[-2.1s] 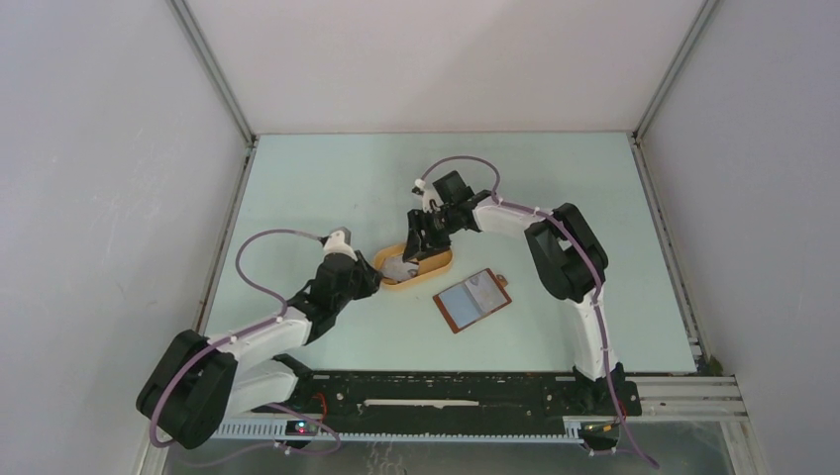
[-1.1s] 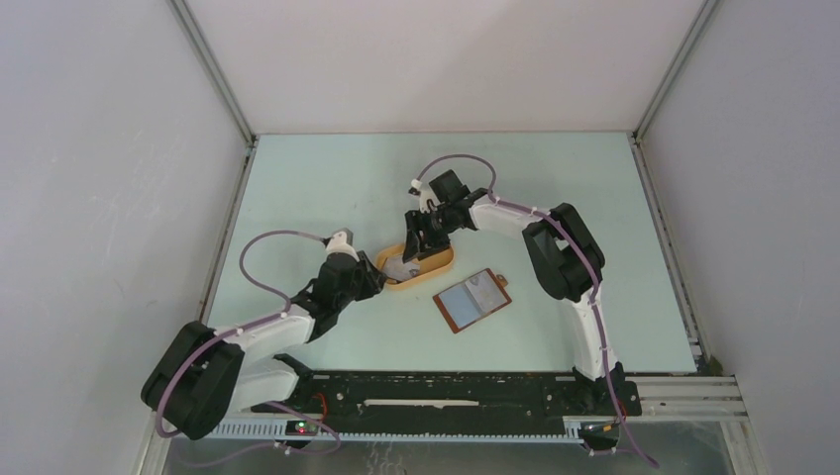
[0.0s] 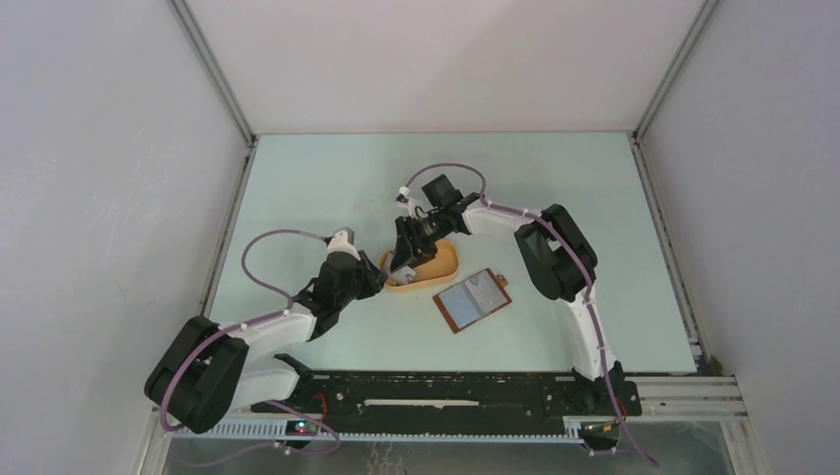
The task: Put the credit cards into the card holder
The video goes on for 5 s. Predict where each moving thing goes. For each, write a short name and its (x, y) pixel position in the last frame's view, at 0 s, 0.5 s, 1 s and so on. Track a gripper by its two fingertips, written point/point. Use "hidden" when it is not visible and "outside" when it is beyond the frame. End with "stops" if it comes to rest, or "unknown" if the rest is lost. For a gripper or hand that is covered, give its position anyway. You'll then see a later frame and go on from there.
black credit card: hidden hidden hidden hidden (407, 266) (408, 266) (415, 258) (428, 255) (445, 261) (449, 264) (448, 268)
robot's left gripper: (382, 277)/(385, 276) (382, 277)/(385, 275) (383, 278)/(386, 276) (383, 278)/(386, 277) (382, 278)/(386, 277) (382, 278)/(386, 277) (380, 278)/(386, 277) (371, 272)/(388, 267) (400, 272)/(413, 279) (426, 272)/(435, 282) (435, 268)/(435, 268)
robot's right gripper: (391, 270)/(401, 270) (398, 273)/(406, 272) (394, 275)/(402, 275) (402, 271)/(406, 271) (410, 268)/(414, 268) (416, 267)/(416, 267) (424, 256)/(424, 256) (436, 251)/(436, 251) (459, 260)/(459, 260) (462, 265)/(462, 265) (461, 267)/(461, 267)

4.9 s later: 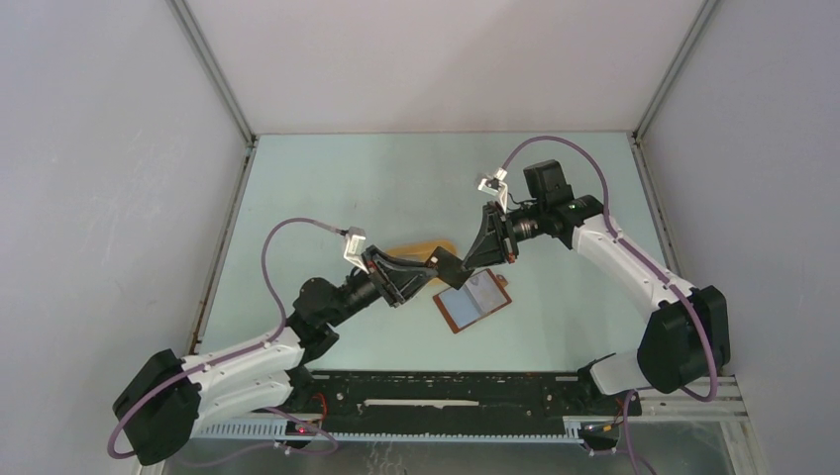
black credit card: (449, 268) (446, 270) (448, 273) (477, 284) (485, 292) (483, 293) (484, 287) (490, 280) (496, 287) (492, 278) (484, 268)
robot's left gripper: (434, 266)/(436, 269) (434, 270)/(434, 270) (425, 269)/(430, 275) (422, 290)/(429, 293) (449, 300)/(452, 301) (452, 304)/(453, 304) (452, 304)/(452, 304) (450, 299)/(452, 299) (451, 293)/(456, 294) (460, 285)/(470, 286) (467, 285)/(472, 285)
robot's right gripper: (461, 266)/(461, 266) (460, 272)/(459, 271) (460, 280)/(460, 280) (491, 293)/(491, 293) (496, 296)/(496, 296) (494, 297)/(494, 297) (493, 295)/(493, 295) (501, 285)/(501, 285) (509, 293)/(509, 293) (503, 282)/(503, 282) (495, 273)/(495, 273)

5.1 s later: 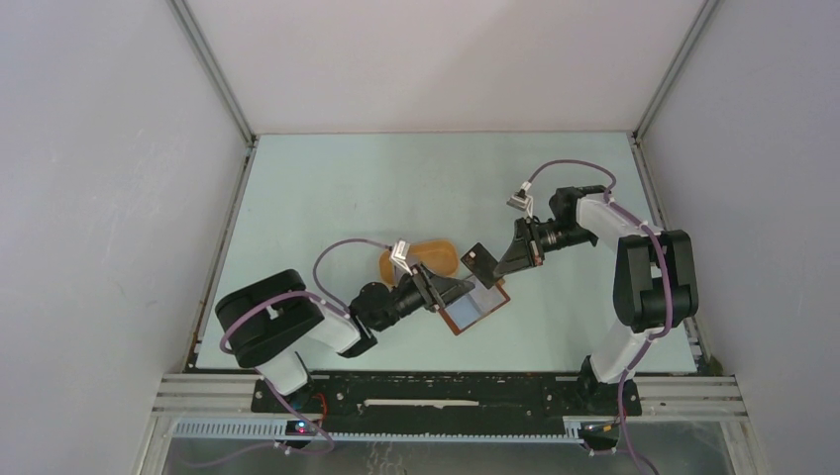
black credit card: (482, 265) (478, 269) (474, 272) (467, 287) (456, 322) (456, 328) (459, 327) (458, 329) (459, 329) (460, 324) (458, 318)
robot's left gripper: (469, 284)/(473, 283) (483, 274)/(484, 274) (487, 274)/(487, 274) (467, 300)/(467, 300) (456, 333)/(456, 333) (454, 341)/(454, 341) (454, 340)/(454, 340) (453, 340)/(453, 340) (455, 340)/(455, 340) (455, 331)/(456, 334) (451, 324)/(454, 331)
robot's right gripper: (494, 272)/(494, 272) (494, 269)/(494, 269) (494, 269)/(494, 269) (504, 265)/(503, 264) (478, 271)/(481, 264) (466, 294)/(467, 285) (466, 313)/(464, 308) (467, 317)/(464, 310) (468, 315)/(465, 306) (465, 316)/(465, 316) (468, 297)/(468, 297)

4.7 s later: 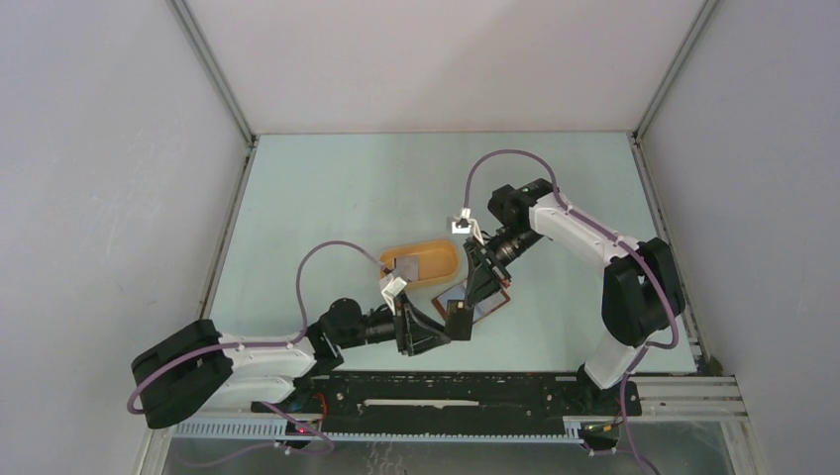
orange oval tray: (419, 262) (419, 262) (419, 262) (419, 262) (419, 262) (419, 262) (410, 257) (406, 248) (406, 240) stops
black credit card: (459, 320) (458, 317) (456, 313) (454, 310) (417, 289) (400, 292) (398, 296) (410, 296) (427, 296) (440, 298) (453, 300)
silver credit card: (407, 269) (407, 269) (407, 269) (407, 269) (407, 269) (407, 269) (399, 264) (394, 255) stops
robot's left gripper: (446, 329)/(450, 337) (452, 317)/(455, 324) (452, 317)/(453, 319) (448, 321)/(448, 321) (419, 306)/(419, 306) (395, 308)/(395, 308) (390, 311)/(390, 311) (400, 309)/(400, 309) (422, 313)/(422, 313) (447, 303)/(447, 303) (457, 310)/(457, 310)
robot's right gripper: (466, 305)/(466, 305) (470, 294)/(470, 294) (470, 293)/(470, 293) (475, 290)/(473, 285) (476, 277)/(466, 247) (444, 286)/(436, 269) (440, 277)/(438, 269) (432, 247)/(432, 237) (459, 237)/(463, 219) (492, 271)/(500, 262) (493, 279)/(502, 273)

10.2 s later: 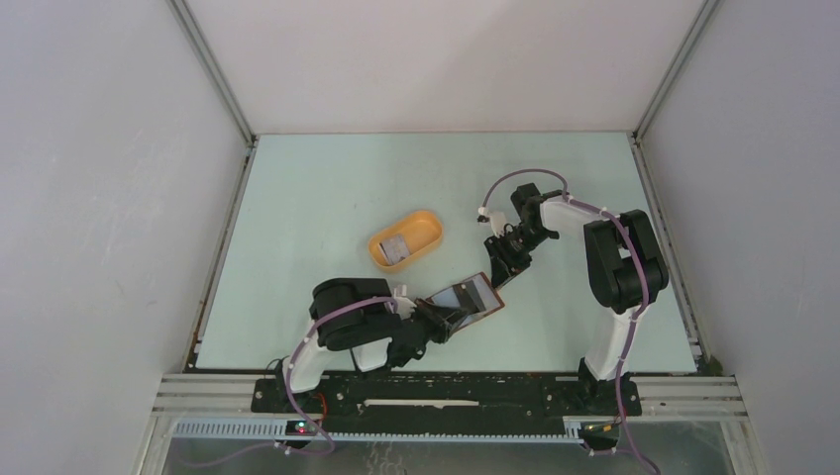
black credit card: (467, 299) (468, 298) (468, 298) (469, 298) (473, 299) (477, 299) (482, 302) (488, 305) (496, 307) (507, 311) (510, 312)
brown card holder with clear sleeves: (465, 303) (465, 303) (465, 303) (467, 303) (468, 302) (470, 302) (474, 303) (480, 305) (485, 307) (493, 308) (494, 308)
robot's right gripper: (493, 288)/(499, 285) (492, 288)/(499, 284) (495, 278)/(504, 272) (457, 285)/(458, 283) (449, 301)/(449, 301) (458, 296)/(458, 296) (469, 296)/(469, 296) (472, 302)/(472, 302) (479, 305)/(479, 304) (493, 306)/(493, 306) (504, 304)/(505, 303)

